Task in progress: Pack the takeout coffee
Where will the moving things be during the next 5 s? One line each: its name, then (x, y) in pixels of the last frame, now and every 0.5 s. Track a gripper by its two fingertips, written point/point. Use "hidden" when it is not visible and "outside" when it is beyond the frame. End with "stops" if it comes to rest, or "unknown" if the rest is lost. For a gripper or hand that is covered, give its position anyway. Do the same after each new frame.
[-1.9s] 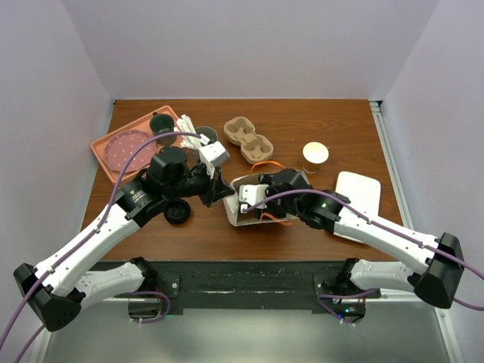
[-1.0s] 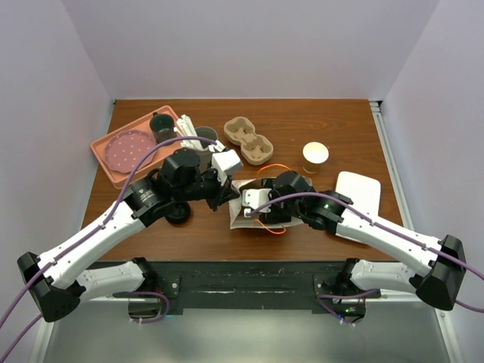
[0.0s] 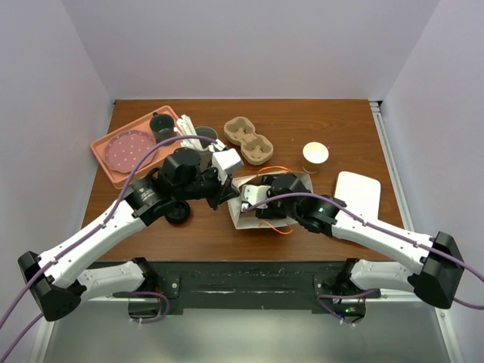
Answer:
paper bag with orange handles: (269, 200) (267, 198) (266, 197) (266, 197) (266, 194) (268, 191) (268, 189) (268, 187) (266, 194) stops
robot's right gripper: (271, 202)/(274, 181) (268, 200)/(272, 180) (267, 198)/(272, 179) (268, 197)/(274, 176) (269, 195)/(276, 174) (274, 187)/(278, 175) (277, 185)/(279, 178) (280, 179)/(280, 178) (281, 180)/(282, 177) (276, 196)/(280, 181) (273, 200)/(278, 180)

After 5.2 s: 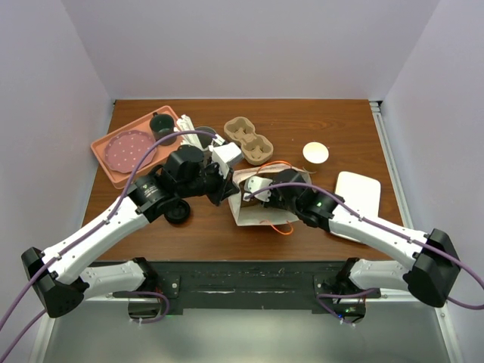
paper bag with orange handles: (269, 196) (268, 196) (268, 194) (264, 190) (262, 191) (257, 206) (253, 223) (252, 211) stops
brown coffee cup with black lid: hidden hidden (256, 196) (250, 187) (259, 167) (275, 127) (271, 141) (271, 165) (276, 169) (284, 173) (292, 174)
brown cardboard cup carrier: (264, 191) (264, 191) (263, 192) hidden hidden (252, 205) (250, 225) (250, 227) hidden hidden hidden
robot's left gripper: (239, 190)/(239, 190) (239, 190)/(239, 190) (237, 189)/(237, 189) (232, 185)/(232, 185) (230, 180)/(230, 180) (222, 201)/(222, 201) (218, 208)/(218, 208) (212, 195)/(220, 201) (195, 174)/(210, 181) (191, 169)/(207, 177) (196, 166)/(213, 174)
robot's right gripper: (275, 193)/(277, 186) (273, 194)/(275, 187) (265, 199)/(267, 193) (262, 184)/(265, 178) (273, 169)/(278, 163) (280, 124)/(288, 123) (282, 141)/(288, 141) (279, 166)/(283, 168) (282, 174)/(287, 175) (288, 176)/(296, 178) (299, 157)/(313, 161)

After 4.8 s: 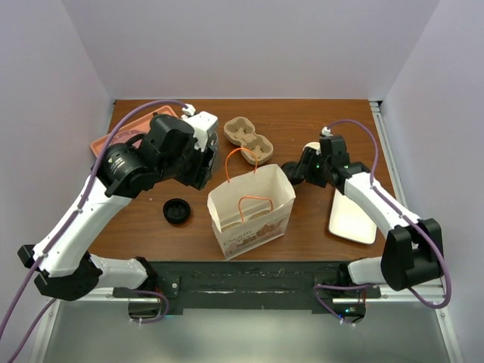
paper bag with orange handles: (251, 211) (251, 211) (251, 211) (252, 196) (247, 191) (246, 193) (250, 195) (253, 197) (244, 202) (242, 205) (239, 208)
robot's left gripper: (195, 168)/(210, 176) (204, 172)/(221, 181) (214, 179)/(227, 186) (223, 186)/(223, 186) (222, 175)/(222, 175) (208, 164)/(220, 172) (195, 174)/(211, 177) (205, 181)/(219, 183) (212, 179)/(212, 179) (210, 182)/(210, 182) (207, 181)/(207, 181)
robot's right gripper: (293, 175)/(306, 180) (295, 143)/(309, 144) (288, 183)/(301, 182) (289, 188)/(289, 188) (282, 169)/(282, 169) (288, 184)/(288, 184) (289, 185)/(290, 186) (289, 177)/(300, 177) (304, 139)/(317, 140) (304, 166)/(321, 165) (290, 169)/(313, 166)

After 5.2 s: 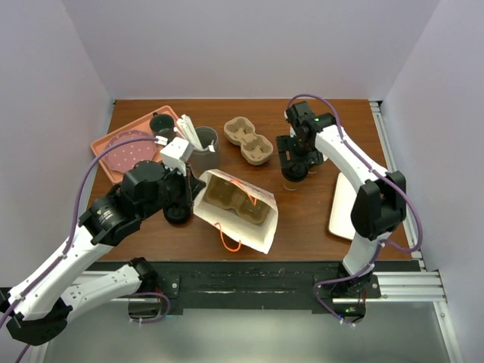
paper bag with orange handles: (236, 211) (234, 212) (236, 210) (239, 208) (240, 205) (245, 196) (241, 192) (243, 190) (252, 193) (253, 196) (256, 200)
brown coffee cup with black lid: (293, 174) (293, 174) (293, 174) (294, 174) (296, 175) (285, 123) (263, 125) (253, 164) (259, 180) hidden hidden
brown cardboard cup carrier: (237, 200) (234, 202) (235, 201) (236, 200) (236, 200) (238, 199) (235, 194) (239, 194) (245, 199) (248, 199) (252, 198)
robot's left gripper: (205, 183)/(205, 183) (202, 185)/(202, 185) (204, 186)/(204, 186) (205, 187)/(205, 187) (205, 186)/(205, 186) (212, 173)/(212, 173) (215, 165)/(215, 165) (216, 170)/(216, 170) (218, 180)/(218, 180) (221, 186)/(221, 186) (223, 193)/(223, 193)
robot's right gripper: (285, 171)/(308, 167) (284, 169)/(308, 165) (284, 169)/(307, 166) (283, 169)/(304, 166) (288, 169)/(306, 166) (286, 121)/(307, 114) (275, 128)/(290, 110) (267, 171)/(276, 150) (266, 187)/(277, 165) (261, 202)/(270, 179) (262, 210)/(266, 188)

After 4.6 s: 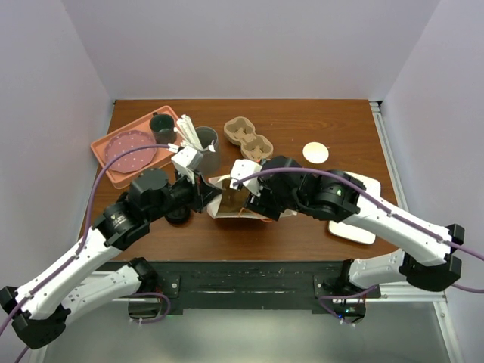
brown cardboard cup carrier: (248, 199) (252, 197) (253, 197) (253, 195) (253, 194) (253, 194) (253, 193) (253, 192) (253, 190) (253, 189) hidden
robot's right gripper: (262, 203)/(270, 180) (260, 210)/(264, 187) (270, 211)/(272, 188) (271, 211)/(270, 189) (262, 206)/(263, 185) (269, 197)/(273, 177) (266, 201)/(269, 181) (267, 203)/(270, 183) (263, 200)/(267, 180) (261, 198)/(266, 178) (259, 197)/(265, 178)

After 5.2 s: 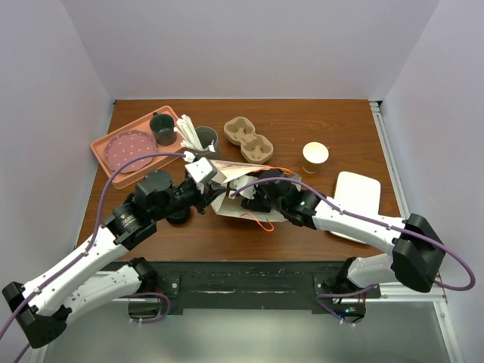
robot's left gripper: (226, 188)/(226, 188) (227, 188)/(227, 188) (228, 188)/(228, 188) (228, 187)/(228, 187) (229, 186)/(229, 186) (229, 184)/(229, 184) (229, 184)/(229, 184) (227, 182)/(230, 184) (219, 174)/(232, 181) (214, 165)/(231, 175) (199, 151)/(218, 159)
robot's right gripper: (257, 196)/(263, 177) (256, 195)/(262, 177) (256, 195)/(263, 177) (258, 198)/(264, 178) (262, 204)/(270, 178) (265, 203)/(273, 176) (268, 200)/(276, 172) (263, 184)/(276, 156) (261, 170)/(279, 144) (256, 155)/(272, 139) (255, 141)/(273, 127)

